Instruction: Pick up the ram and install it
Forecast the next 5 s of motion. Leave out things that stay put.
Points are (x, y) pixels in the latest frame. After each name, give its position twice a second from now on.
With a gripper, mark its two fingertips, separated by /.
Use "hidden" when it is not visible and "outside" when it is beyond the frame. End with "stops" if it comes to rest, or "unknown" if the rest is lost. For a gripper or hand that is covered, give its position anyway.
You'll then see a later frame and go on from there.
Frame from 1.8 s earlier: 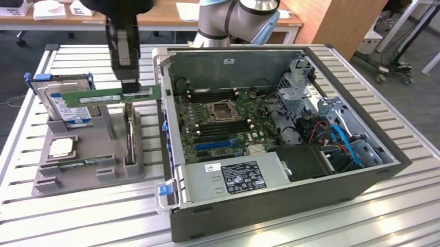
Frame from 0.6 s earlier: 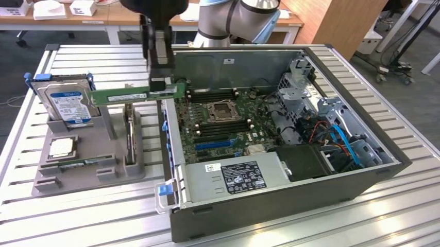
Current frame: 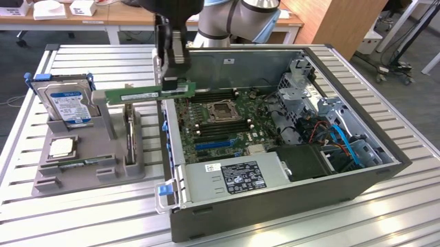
green RAM stick: (151, 93) (161, 93) (169, 92) (181, 92) (191, 91) (201, 90) (207, 90) (212, 89) (216, 89) (220, 89) (225, 89)
gripper: (167, 87)/(167, 87) (176, 86)/(176, 86) (185, 85)/(185, 86) (195, 85)/(195, 85) (206, 84)/(206, 85) (215, 84)/(215, 84) (222, 83)/(222, 84) (227, 83)/(227, 84) (231, 83)/(231, 84) (235, 83)/(235, 83) (240, 83)/(240, 83)

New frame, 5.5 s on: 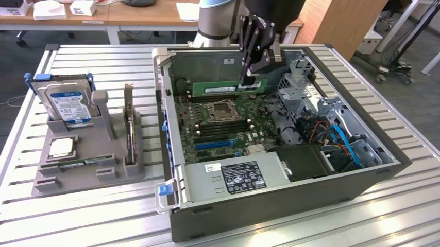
green RAM stick: (230, 88) (235, 88) (240, 87) (243, 86) (243, 86) (241, 83) (239, 80) (237, 76) (234, 72) (232, 69) (230, 65)
gripper: (244, 82)/(244, 83) (249, 82)/(249, 82) (254, 81)/(254, 82) (257, 81)/(258, 82) (257, 81)/(257, 82) (256, 79)/(256, 79) (254, 75)/(254, 76) (251, 72)/(252, 72) (249, 68)/(249, 69) (247, 65)/(247, 65) (244, 61)/(245, 61)

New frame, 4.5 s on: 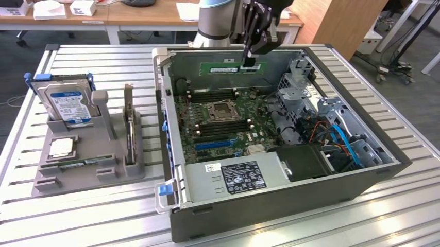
green RAM stick: (232, 69) (230, 65) (228, 62) (227, 61) (227, 61) (227, 63) (226, 67) (226, 70) (225, 74) stops
gripper: (247, 65)/(247, 65) (244, 61)/(245, 61) (242, 58)/(243, 58) (241, 56)/(241, 56) (241, 56)/(241, 56) (241, 58)/(241, 58) (240, 61)/(240, 62) (239, 65)/(239, 65) (238, 69)/(238, 69) (237, 72)/(238, 72) (237, 73)/(237, 73)

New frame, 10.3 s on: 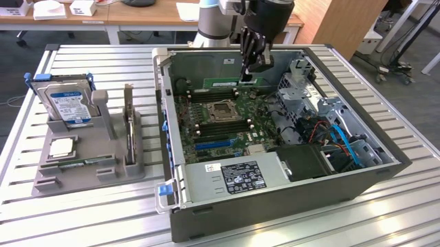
green RAM stick: (232, 84) (232, 85) (231, 87) (231, 90) (230, 92) (230, 95) (229, 97) (229, 100) stops
gripper: (244, 79)/(245, 79) (244, 81)/(244, 81) (243, 82)/(244, 83) (243, 85)/(243, 85) (242, 88)/(242, 88) (241, 90)/(242, 91) (241, 93)/(241, 94) (240, 96)/(240, 96) stops

